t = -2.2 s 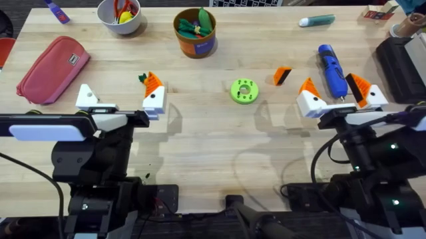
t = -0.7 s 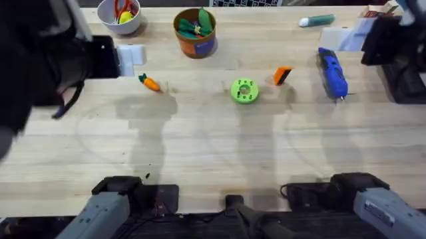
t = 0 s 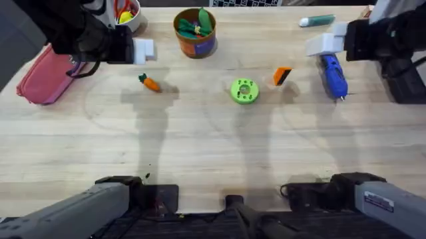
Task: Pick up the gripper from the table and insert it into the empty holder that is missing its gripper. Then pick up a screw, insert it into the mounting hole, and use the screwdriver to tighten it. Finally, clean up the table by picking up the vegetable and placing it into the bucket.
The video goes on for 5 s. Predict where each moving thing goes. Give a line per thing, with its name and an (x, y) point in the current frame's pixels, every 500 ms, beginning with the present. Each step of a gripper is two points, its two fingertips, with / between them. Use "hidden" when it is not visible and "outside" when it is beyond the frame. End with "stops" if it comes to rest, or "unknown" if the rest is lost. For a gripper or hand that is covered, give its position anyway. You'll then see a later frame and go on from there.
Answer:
toy carrot: (149, 83) (149, 83) (149, 83) (149, 83) (138, 92) (142, 87) (145, 85) stops
left gripper: (110, 56)/(153, 56) (100, 72)/(152, 58) (125, 93)/(163, 74) (130, 94)/(160, 81) (139, 88)/(152, 88) (127, 72)/(143, 72) (105, 70)/(144, 56) (85, 70)/(143, 47) (96, 55)/(137, 42) (118, 50)/(143, 46) (133, 62)/(159, 60)

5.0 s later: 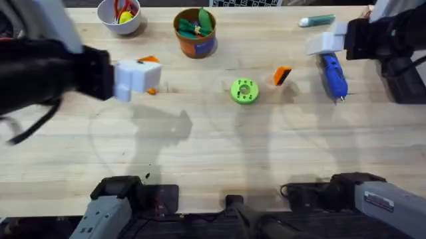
left gripper: (133, 62)/(159, 60) (111, 35)/(188, 68) (104, 56)/(182, 70) (122, 65)/(190, 83) (161, 89)/(211, 122) (172, 95)/(216, 136) (174, 96)/(218, 141) stops
right gripper: (308, 50)/(333, 47) (308, 50)/(333, 47) (308, 50)/(333, 47) (308, 50)/(333, 47) (308, 50)/(333, 47) (308, 50)/(333, 47) (308, 50)/(333, 47) (308, 50)/(333, 47) (308, 50)/(333, 47) (308, 50)/(333, 47) (293, 62)/(326, 57)

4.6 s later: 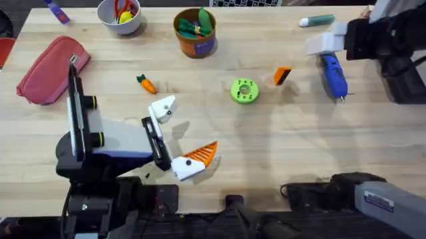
orange gripper finger: (282, 76) (282, 76) (282, 76) (281, 76) (278, 57) (274, 35) (245, 50) (224, 65) (216, 79) (207, 96) (201, 107)
right gripper: (308, 50)/(333, 47) (288, 66)/(324, 61) (273, 75)/(305, 69) (277, 75)/(288, 74) (276, 57)/(283, 58) (275, 36)/(279, 39) (248, 51)/(251, 56) (232, 66)/(235, 70) (225, 78)/(228, 83) (216, 95)/(220, 99) (210, 104)/(214, 109)

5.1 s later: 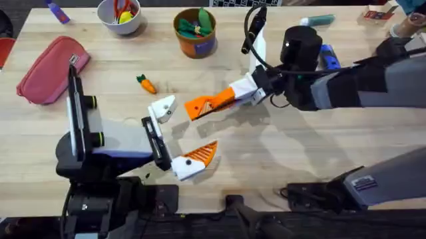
orange gripper finger: (201, 107) (195, 114) (188, 116) (185, 113) (181, 111) (177, 108) stops
right gripper: (209, 104)/(214, 109) (204, 110)/(208, 115) (197, 111)/(202, 117) (194, 108)/(199, 115) (189, 106)/(194, 113) (183, 104)/(188, 111) stops

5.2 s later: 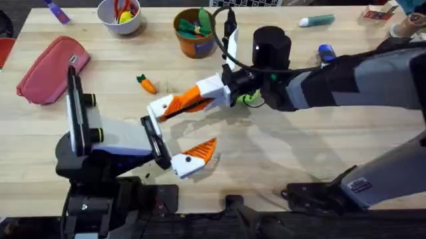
left gripper: (173, 95)/(216, 137) (183, 98)/(216, 138) (194, 102)/(216, 138) (198, 103)/(216, 138) stops
right gripper: (181, 103)/(186, 110) (180, 99)/(188, 110) (179, 95)/(190, 111) (200, 83)/(214, 99) (228, 78)/(245, 85) (236, 87)/(254, 82) (235, 92)/(252, 85) (234, 96)/(250, 88) (235, 97)/(246, 91) (237, 95)/(241, 93) (237, 95)/(240, 93)

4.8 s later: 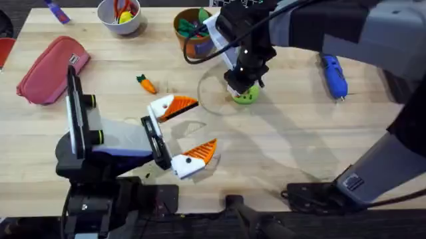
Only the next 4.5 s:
right gripper: (237, 95)/(240, 93) (237, 95)/(240, 93) (225, 89)/(228, 88) (212, 84)/(216, 82) (200, 78)/(204, 77) (176, 95)/(180, 93) (162, 105)/(166, 103) stops

